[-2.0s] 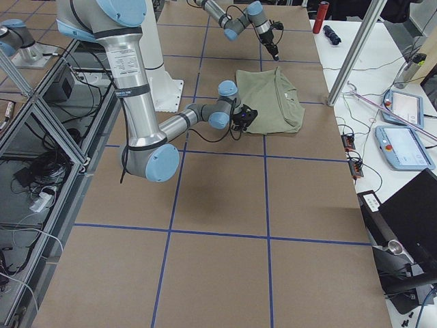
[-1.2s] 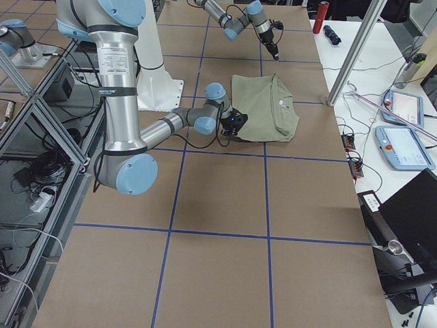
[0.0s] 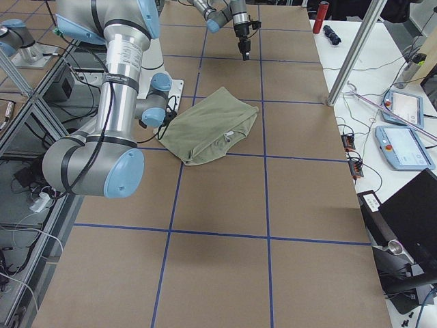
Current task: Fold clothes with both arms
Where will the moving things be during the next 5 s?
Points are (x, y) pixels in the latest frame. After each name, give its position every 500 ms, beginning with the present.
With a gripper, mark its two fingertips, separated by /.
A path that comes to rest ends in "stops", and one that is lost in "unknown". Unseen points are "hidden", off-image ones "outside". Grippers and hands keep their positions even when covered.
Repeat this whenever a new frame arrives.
olive green shirt: (208, 127) (208, 127) (208, 127) (208, 127) (208, 127) (208, 127) (220, 118) (235, 109) (243, 107) (249, 105) (251, 105)
robot's left gripper: (247, 61)/(249, 61) (230, 73)/(233, 73) (220, 84)/(223, 85) (221, 86)/(224, 87) (222, 87)/(225, 89) (223, 89)/(225, 90) (234, 84)/(234, 84) (264, 75)/(264, 75) (290, 77)/(290, 77) (288, 73)/(290, 74) (274, 66)/(276, 66)
robot's right gripper: (153, 121)/(146, 127) (174, 122)/(161, 133) (210, 125)/(198, 137) (215, 127)/(203, 139) (216, 128)/(204, 140) (220, 127)/(208, 139) (220, 126)/(209, 139) (223, 126)/(211, 139) (229, 122)/(218, 135) (234, 114)/(224, 127) (225, 101)/(221, 113)

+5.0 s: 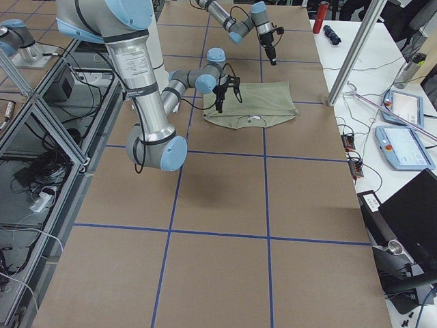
robot's right gripper: (224, 101)/(221, 113) (215, 103)/(220, 113) (211, 106)/(217, 116) (211, 110)/(214, 115) (213, 113)/(213, 113) (207, 122)/(207, 122) (205, 120)/(207, 126) (211, 108)/(210, 120) (213, 110)/(204, 121) stops

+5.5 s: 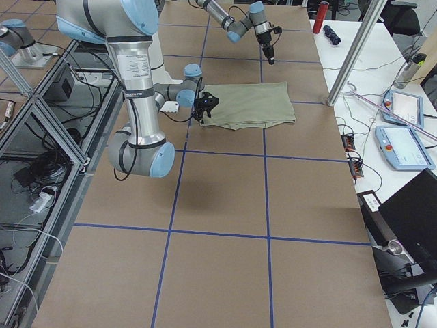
robot's left gripper: (271, 64)/(273, 65) (271, 64)/(273, 65) (268, 62)/(270, 62) (244, 68)/(247, 68) (216, 79)/(219, 79) (208, 84)/(212, 84) (205, 85)/(208, 86) (205, 86)/(207, 86) (206, 86)/(206, 86) (203, 85)/(204, 85) (199, 76)/(199, 76)
robot's right gripper: (210, 117)/(203, 123) (207, 120)/(206, 120) (208, 116)/(207, 116) (208, 114)/(207, 115) (208, 114)/(207, 115) (208, 114)/(207, 115) (208, 113)/(207, 114) (208, 112)/(207, 113) (208, 112)/(207, 113) (206, 110)/(205, 111) (195, 107)/(195, 108)

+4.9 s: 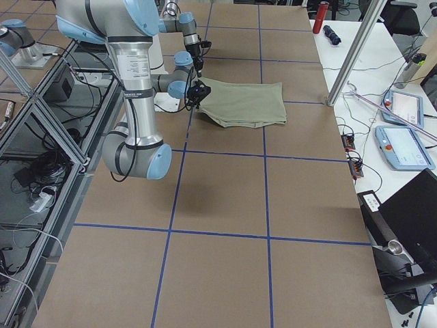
olive green shirt: (242, 103) (241, 103) (240, 103) (241, 102) (246, 102) (249, 104) (252, 105) stops
robot's left gripper: (200, 77)/(200, 77) (197, 72)/(197, 72) (199, 67)/(200, 67) (222, 62)/(222, 62) (243, 67)/(243, 67) (258, 71)/(259, 71) (267, 75)/(267, 75) (280, 70)/(282, 71) (283, 59)/(284, 61) (281, 30)/(280, 32) (277, 6)/(276, 8)
robot's right gripper: (198, 107)/(197, 108) (190, 105)/(189, 106) (197, 99)/(196, 100) (222, 99)/(221, 100) (244, 104)/(243, 104) (256, 105)/(256, 106) (263, 111)/(263, 112) (289, 121)/(285, 130) (298, 133)/(295, 147) (303, 161)/(305, 179) (287, 191)/(291, 213)

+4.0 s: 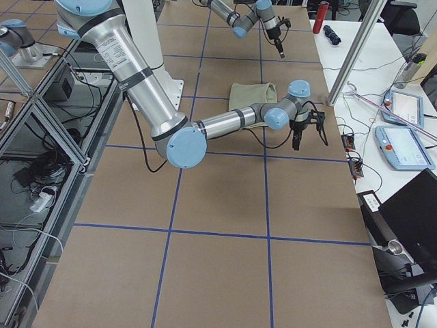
robot's left gripper: (283, 58)/(284, 60) (281, 28)/(280, 30) (277, 4)/(275, 7) outside outside outside outside outside outside outside outside
robot's right gripper: (299, 134)/(296, 148) (303, 162)/(305, 181) (286, 192)/(290, 215) (272, 202)/(275, 226) (269, 199)/(271, 223) (266, 197)/(268, 221) (263, 197)/(265, 220) (260, 194)/(262, 217) stops

